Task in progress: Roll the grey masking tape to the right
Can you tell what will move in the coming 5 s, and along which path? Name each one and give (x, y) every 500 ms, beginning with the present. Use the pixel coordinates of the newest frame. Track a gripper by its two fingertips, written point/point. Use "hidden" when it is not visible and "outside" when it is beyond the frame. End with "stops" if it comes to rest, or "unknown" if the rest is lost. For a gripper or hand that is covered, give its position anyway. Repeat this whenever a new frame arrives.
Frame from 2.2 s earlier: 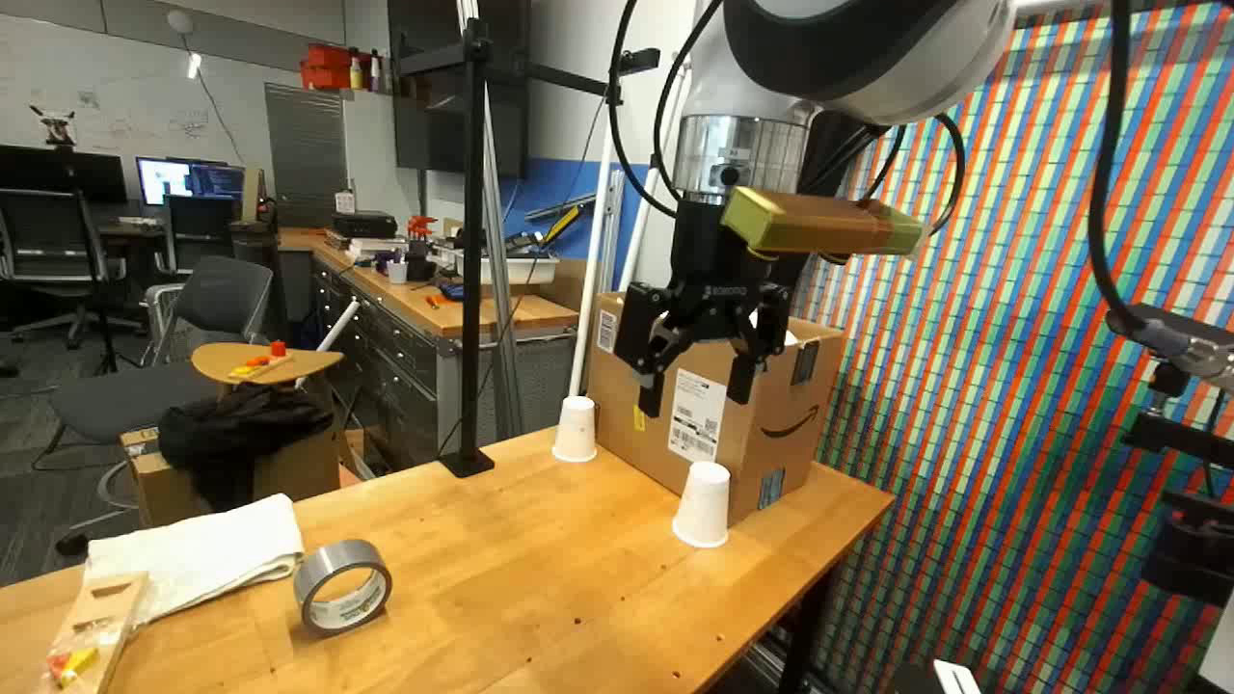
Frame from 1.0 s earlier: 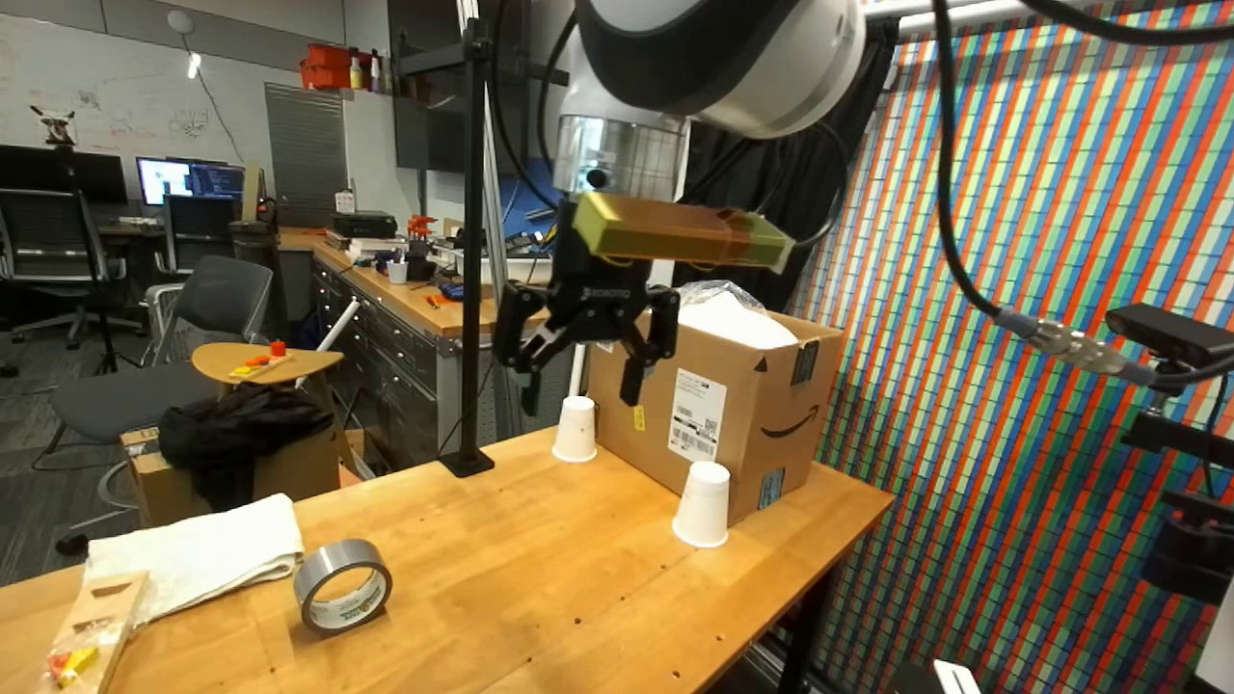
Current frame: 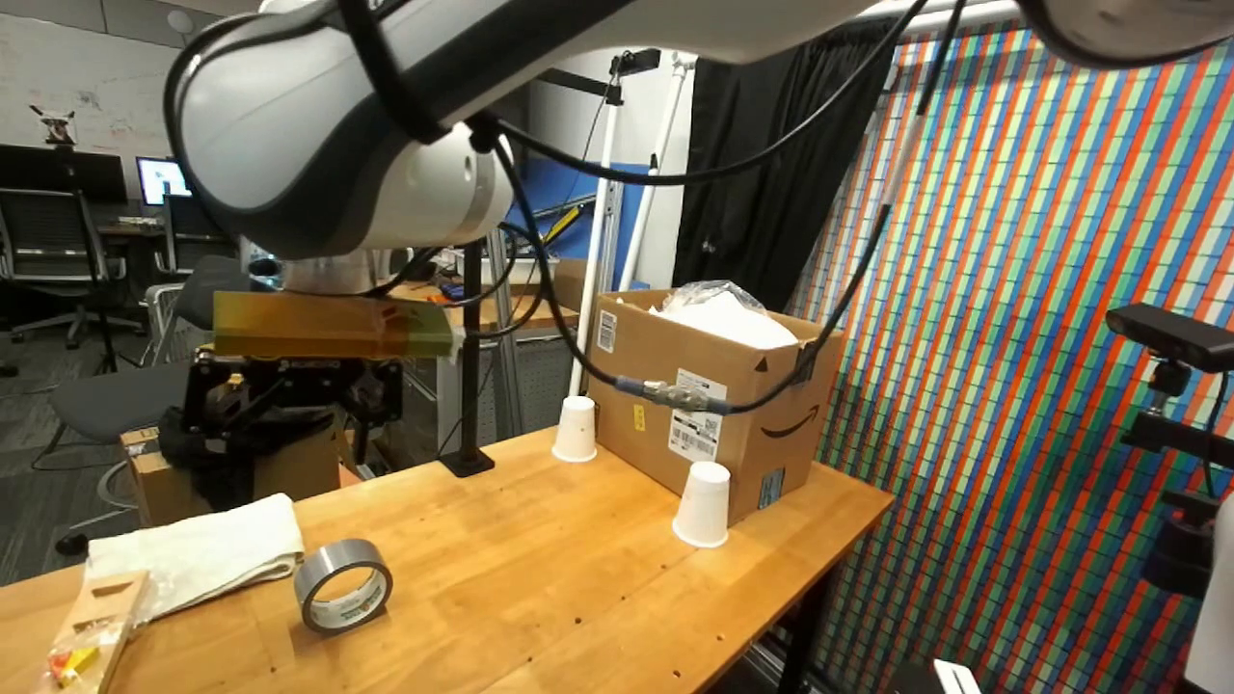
grey tape roll: (343, 586) (343, 586) (343, 586) (343, 586) (343, 586) (350, 583) (364, 578) (378, 573) (381, 573) (372, 576) (359, 580)
gripper: (354, 457)/(238, 471) (279, 485)/(161, 507) (255, 541)/(138, 571) (248, 586)/(132, 618) (267, 598)/(160, 630) (300, 581)/(204, 609) (325, 580)/(233, 604) (330, 581)/(239, 605) (352, 529)/(266, 552) (354, 523)/(269, 548) (317, 559)/(221, 593)

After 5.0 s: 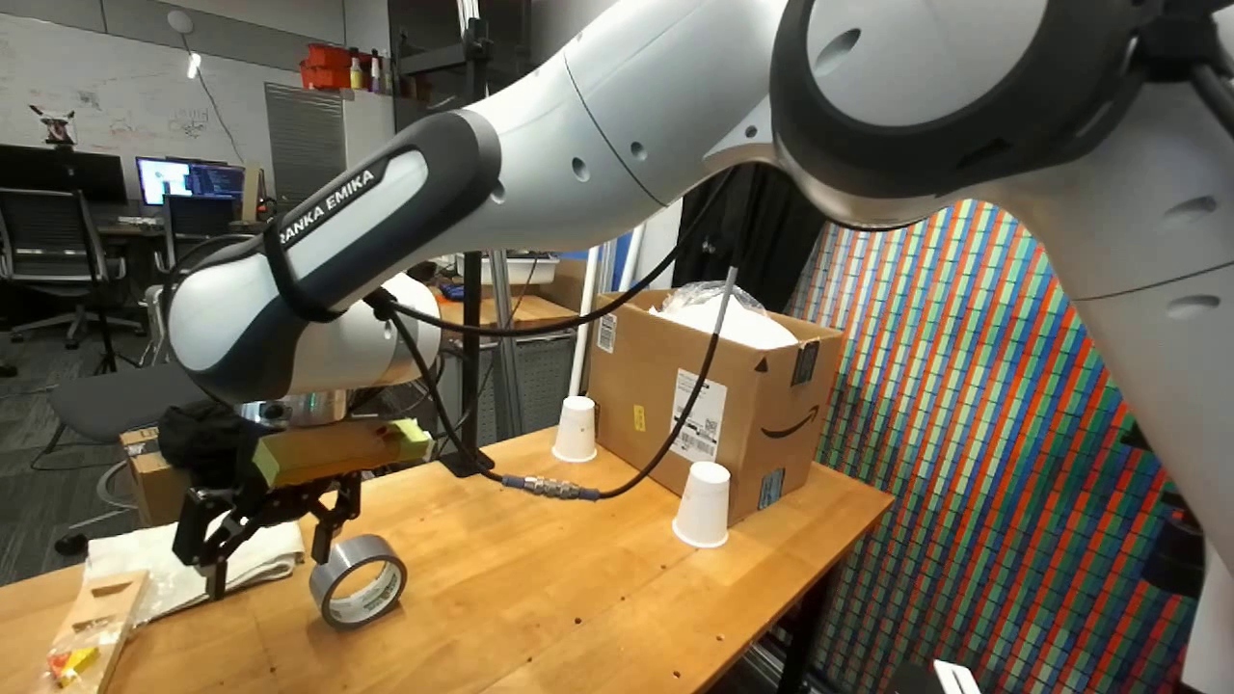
grey tape roll: (359, 580) (368, 577) (370, 576) (382, 572) (399, 567) (401, 567) (373, 571) (356, 572) (372, 571) (383, 569) (387, 568)
gripper: (317, 559)/(221, 593) (289, 595)/(184, 637) (297, 578)/(197, 612) (314, 579)/(219, 610) (368, 523)/(288, 547) (387, 480)/(310, 501) (343, 527)/(254, 557) (322, 559)/(227, 594) (300, 583)/(199, 621) (305, 588)/(206, 626) (329, 576)/(237, 610)

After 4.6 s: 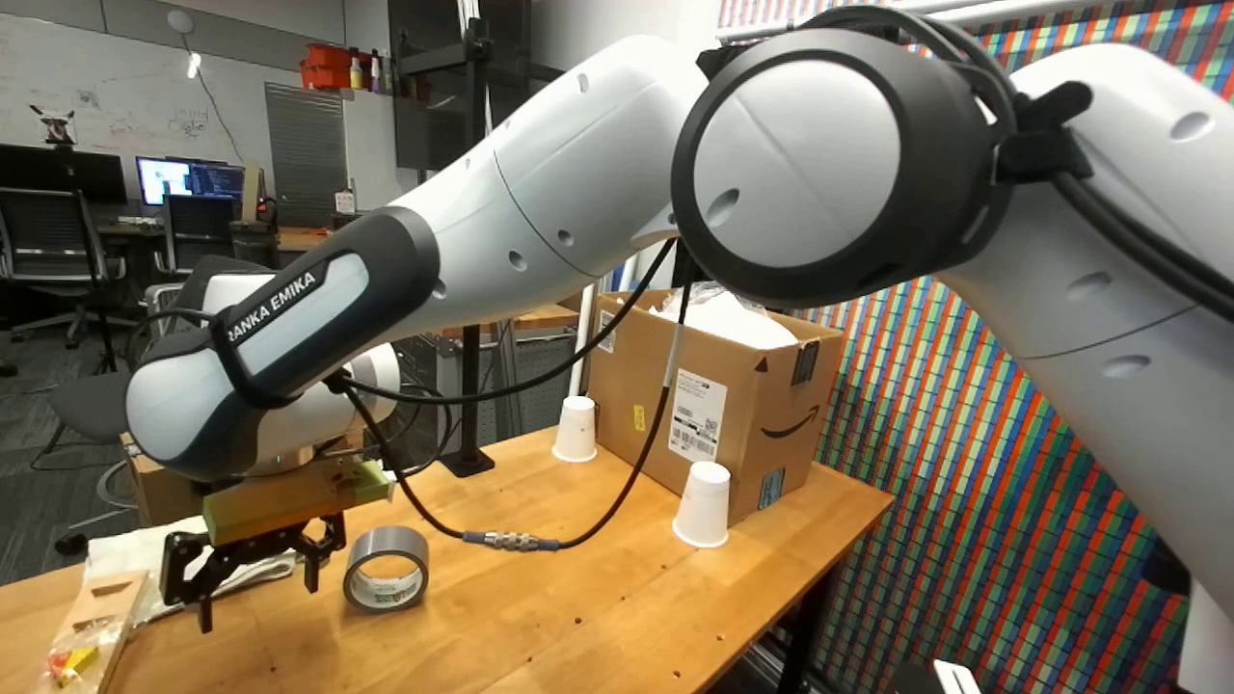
gripper: (309, 587)/(212, 624) (332, 574)/(241, 607) (337, 572)/(247, 602) (343, 565)/(252, 592) (334, 592)/(234, 623) (338, 601)/(236, 635) (320, 592)/(217, 625) (321, 574)/(225, 604) (338, 562)/(248, 588) (347, 558)/(260, 583) (356, 566)/(269, 593)

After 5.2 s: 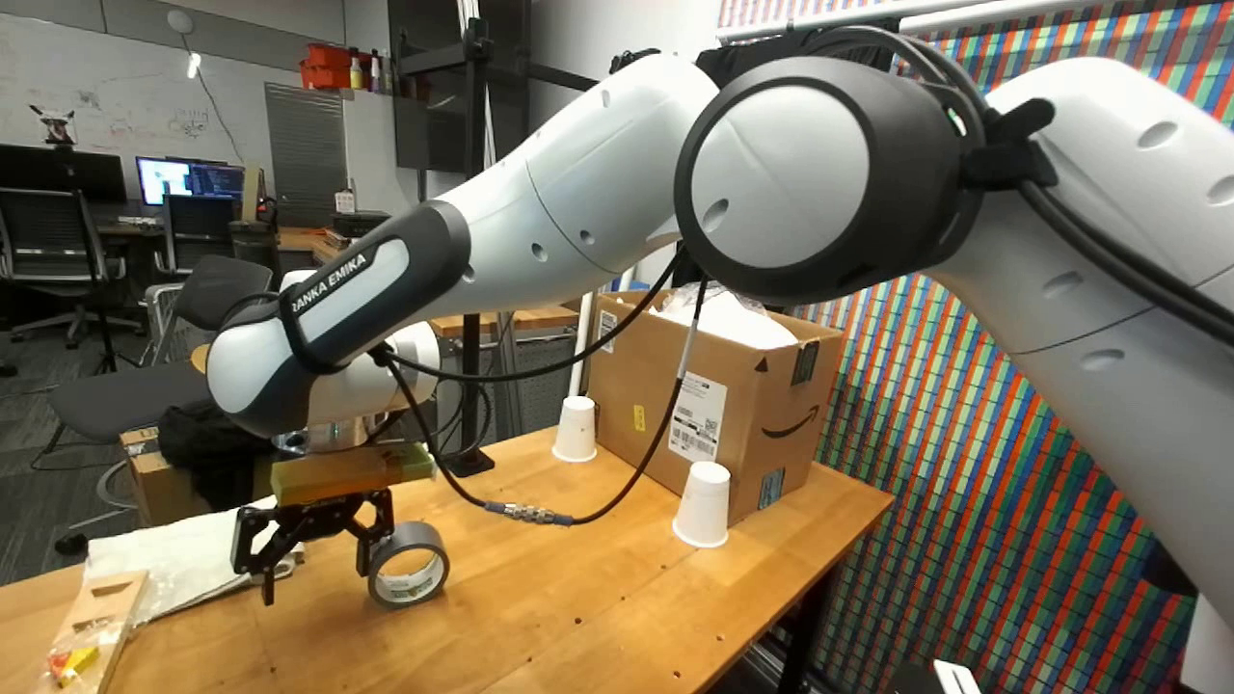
grey tape roll: (405, 565) (430, 555) (456, 546) (490, 532) (528, 517) (545, 511) (573, 501) (583, 496) stops
gripper: (361, 572)/(274, 599) (377, 578)/(291, 606) (411, 558)/(332, 583) (449, 531)/(377, 551) (454, 537)/(382, 558) (465, 540)/(394, 561) (476, 528)/(407, 545) (504, 515)/(440, 529) (540, 500)/(481, 511) (567, 493)/(512, 503) (575, 490)/(522, 501)

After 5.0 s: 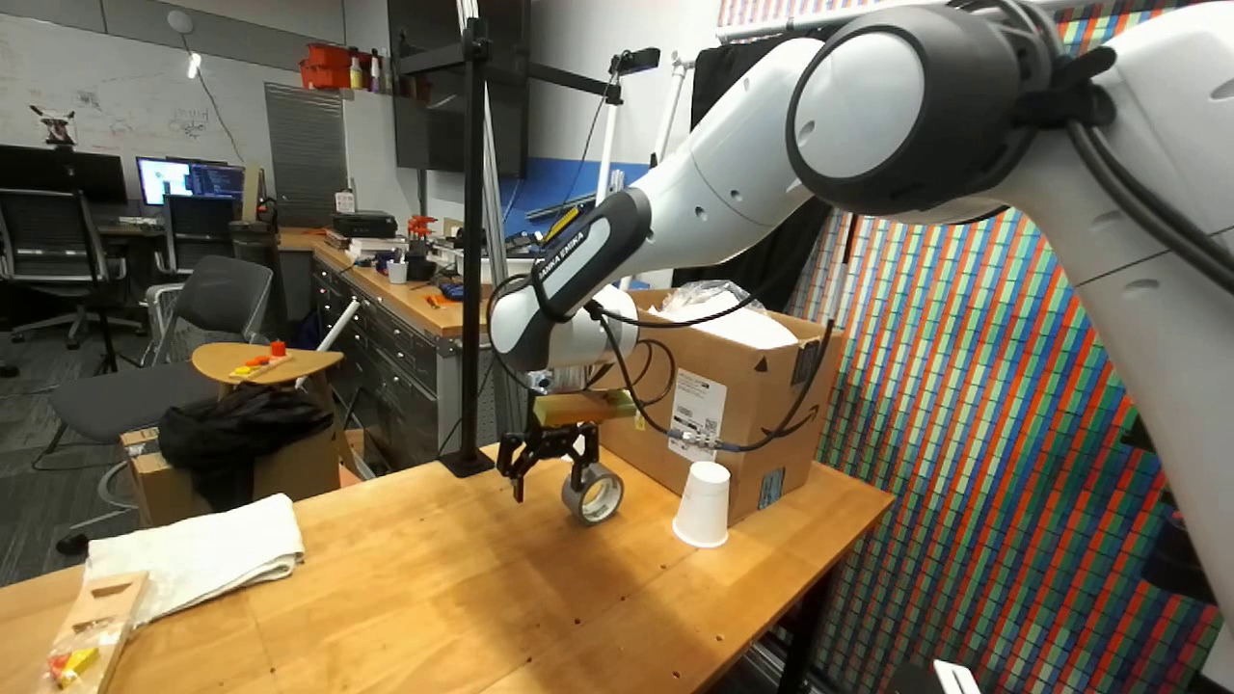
gripper: (575, 490)/(522, 501) (578, 488)/(526, 500) (590, 485)/(540, 496) (602, 484)/(552, 493) (608, 462)/(559, 472) (595, 447)/(546, 460) (564, 485)/(512, 503) (568, 507)/(515, 525) (580, 508)/(528, 525) (589, 492)/(540, 508) (592, 485)/(545, 499)

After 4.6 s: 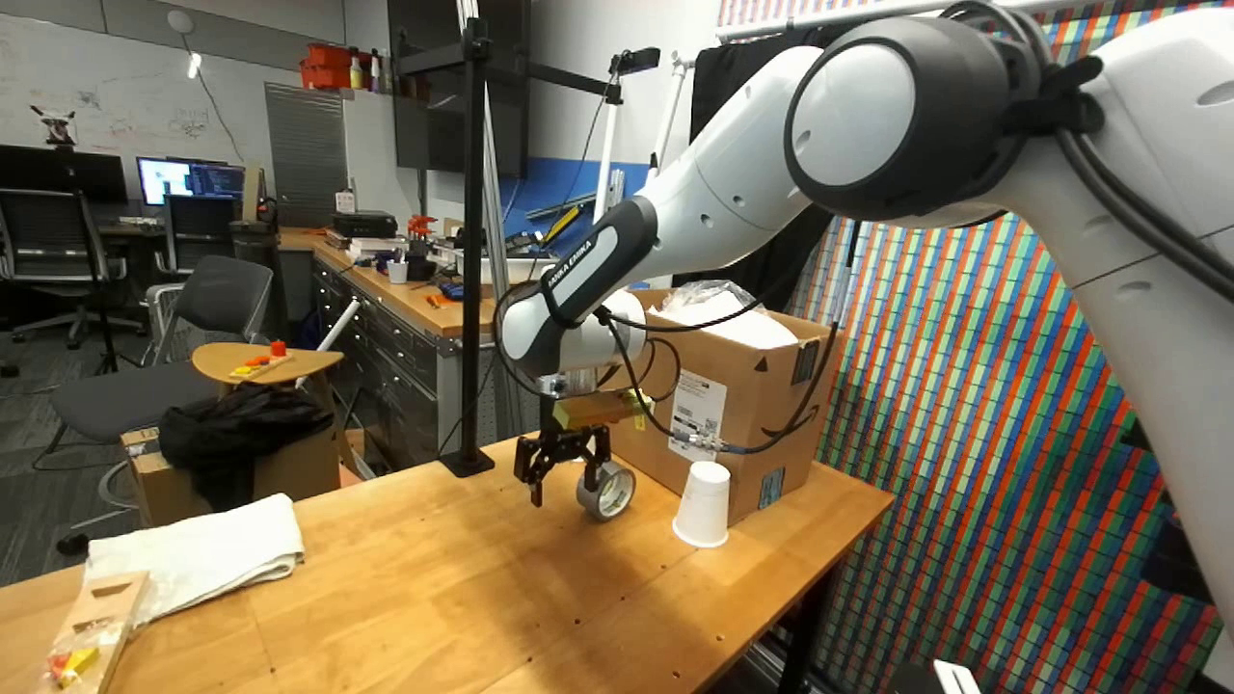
grey tape roll: (605, 490) (611, 488) (617, 487) (623, 485) (630, 482) (630, 481) (617, 486) (629, 482) (640, 478) (633, 479) (625, 481)
gripper: (589, 490)/(541, 505) (592, 485)/(544, 499) (592, 492)/(544, 507) (610, 480)/(563, 494) (614, 459)/(569, 474) (598, 474)/(551, 491) (606, 479)/(560, 496) (626, 466)/(580, 481) (639, 455)/(595, 471) (612, 455)/(566, 474) (611, 475)/(565, 496)

